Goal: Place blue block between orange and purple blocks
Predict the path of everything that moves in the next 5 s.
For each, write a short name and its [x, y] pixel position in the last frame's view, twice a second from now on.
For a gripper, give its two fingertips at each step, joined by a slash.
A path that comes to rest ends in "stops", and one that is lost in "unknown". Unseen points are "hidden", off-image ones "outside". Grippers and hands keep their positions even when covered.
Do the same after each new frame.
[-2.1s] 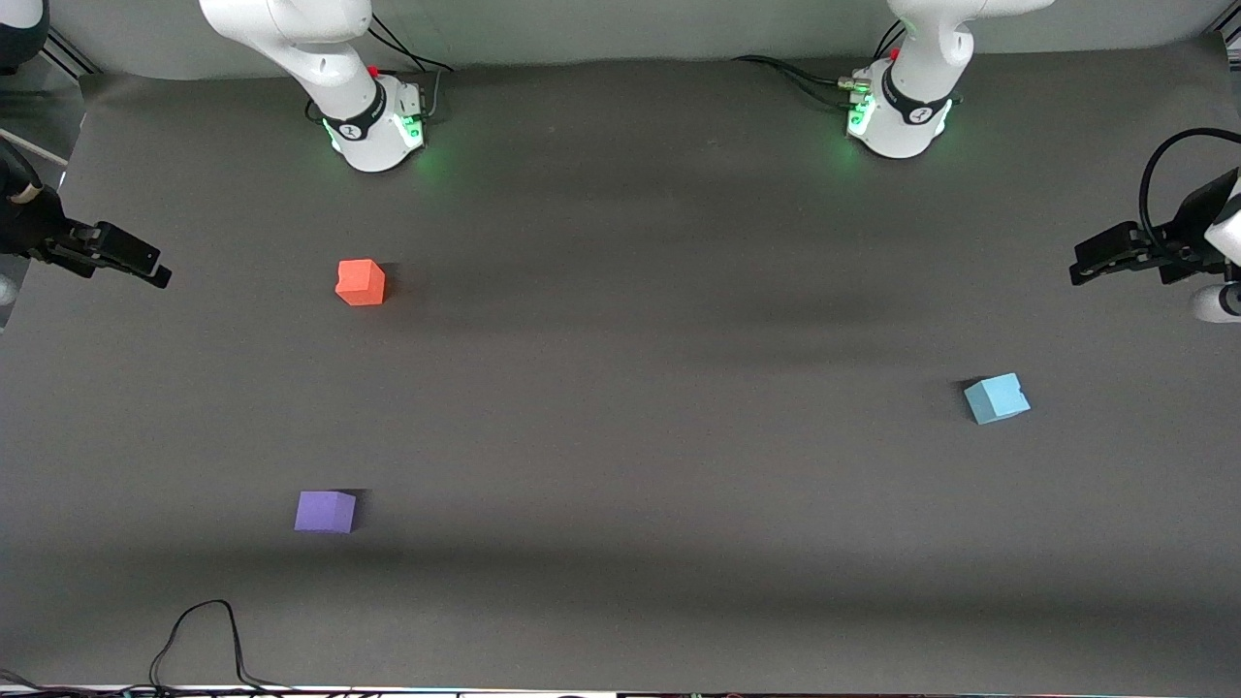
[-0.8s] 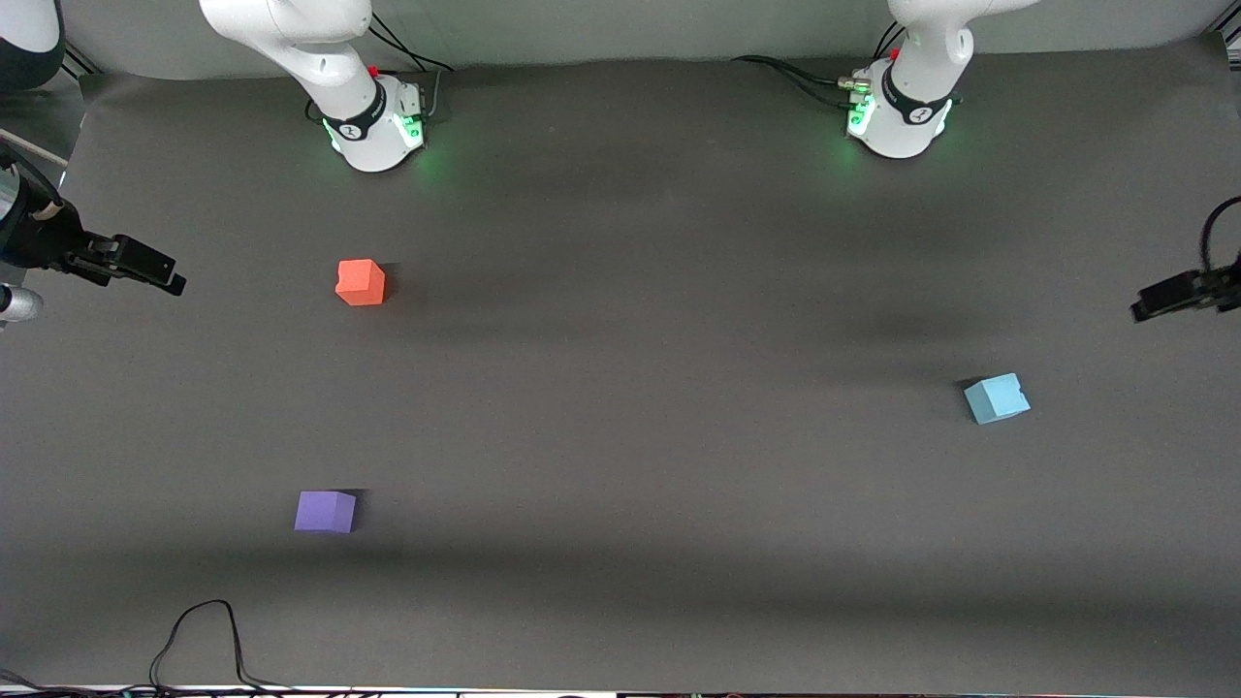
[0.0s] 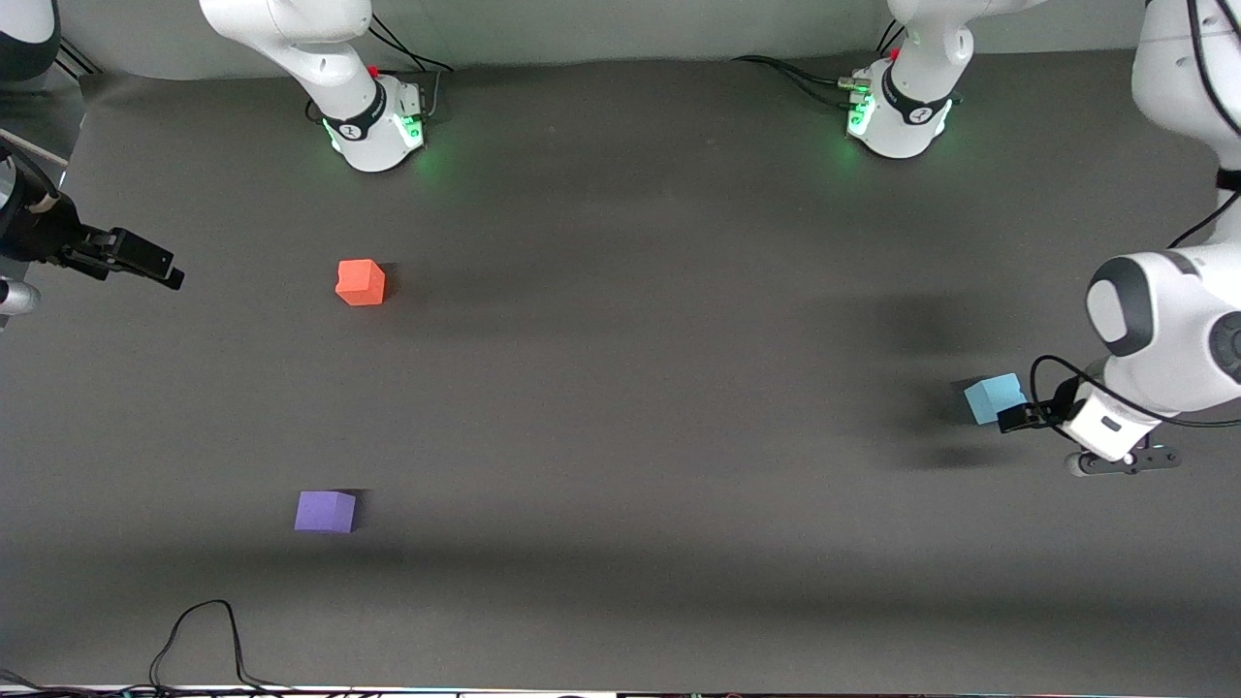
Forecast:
light blue block: [997, 397] [996, 397] [999, 398] [993, 392] [888, 356] hidden [589, 330] hidden hidden [589, 330] [589, 330]
robot's left gripper: [1004, 427]/[1060, 421] [979, 416]/[1030, 409] [979, 411]/[1014, 405] [1015, 410]/[1047, 406] [905, 371]/[943, 370] [644, 327]/[678, 324] [574, 327]/[603, 326] [566, 336]/[606, 334] [593, 362]/[650, 354] [811, 339]/[885, 330] [991, 290]/[1072, 286]
robot's right gripper: [110, 273]/[178, 282] [107, 262]/[174, 271] [107, 263]/[175, 271] [108, 263]/[176, 271] [109, 264]/[177, 272] [109, 264]/[177, 272] [111, 265]/[179, 272] [113, 266]/[180, 274] [151, 280]/[218, 285] [192, 294]/[258, 297] [327, 337]/[392, 343]

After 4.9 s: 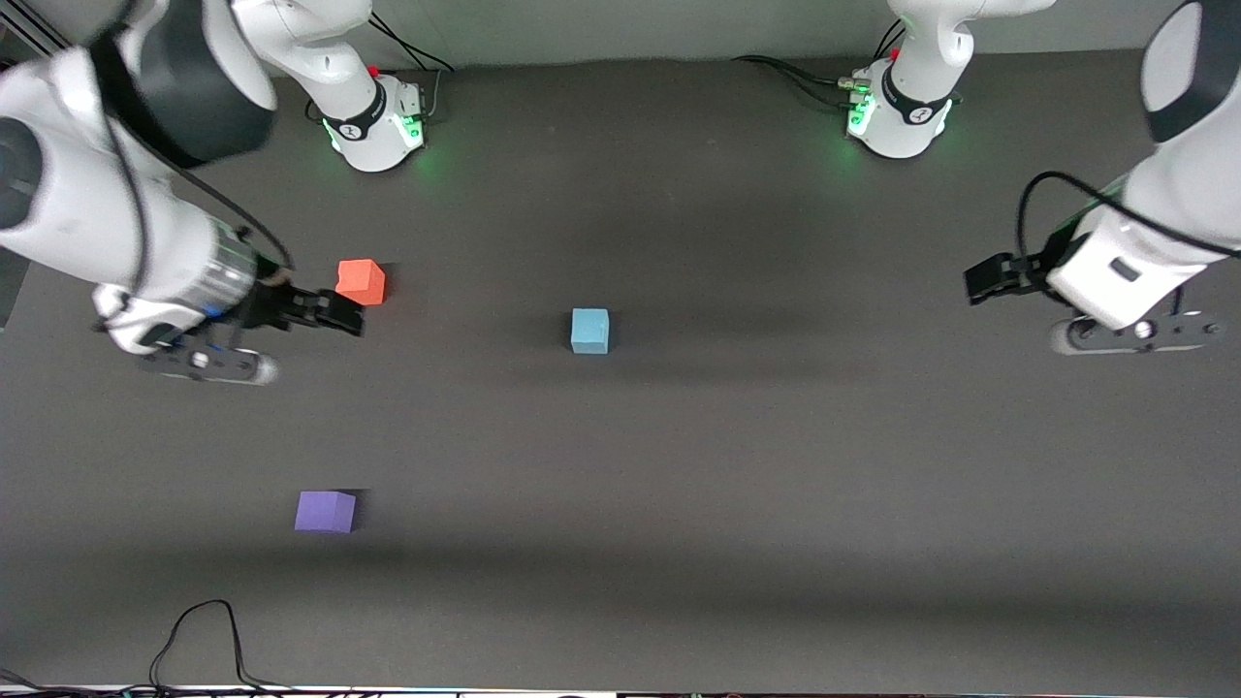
light blue block: [589, 330] [589, 330] [589, 330] [589, 330] [589, 330] [589, 330] [589, 330] [574, 337] [514, 352] [409, 367] [336, 379]
robot's left gripper: [967, 299]/[1047, 295] [1032, 287]/[1112, 283] [1059, 276]/[1141, 271] [1052, 277]/[1134, 273] stops
robot's right gripper: [287, 322]/[353, 327] [449, 354]/[510, 364] [533, 350]/[589, 360] [552, 339]/[602, 346] [566, 320]/[615, 323] [566, 316]/[614, 320] [560, 324]/[602, 327] [568, 330]/[594, 333] [496, 343]/[521, 345] [353, 360]/[380, 362] [313, 371]/[338, 373]

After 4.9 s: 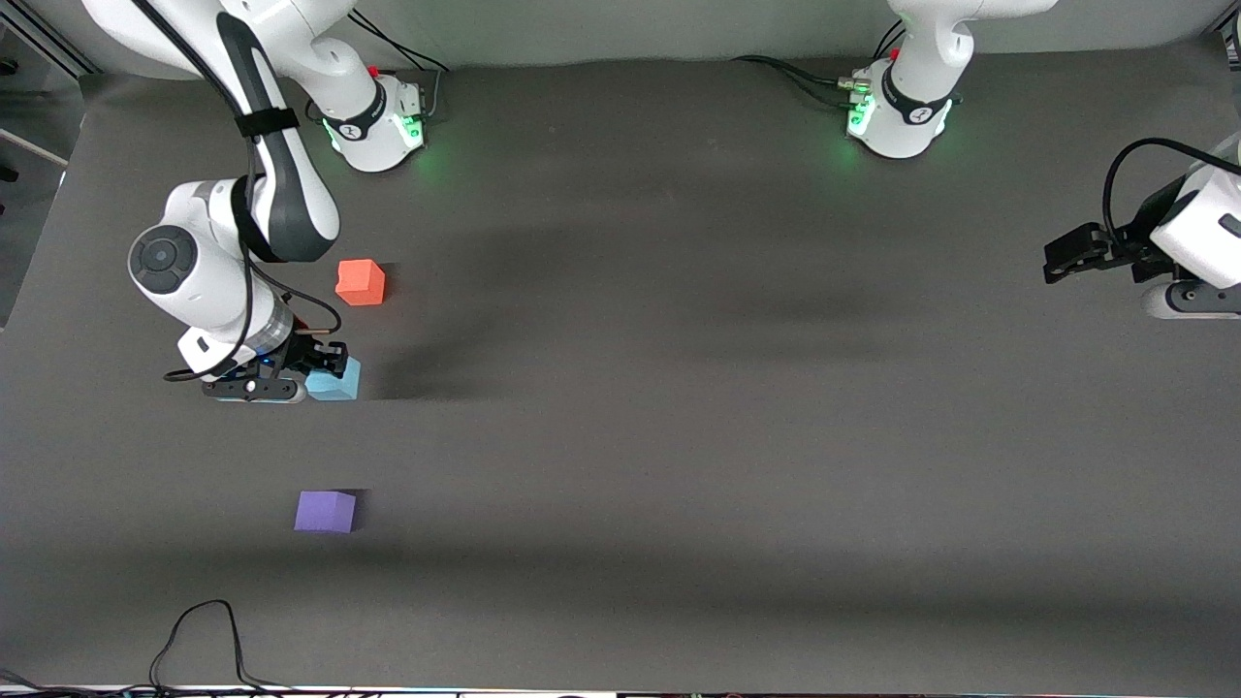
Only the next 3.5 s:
robot's right gripper: [312, 371]/[337, 372] [331, 376]/[354, 376] [332, 379]/[356, 380] [309, 384]/[358, 385] [257, 390]/[312, 388] [239, 375]/[301, 378] [201, 323]/[265, 331] [192, 283]/[255, 290]

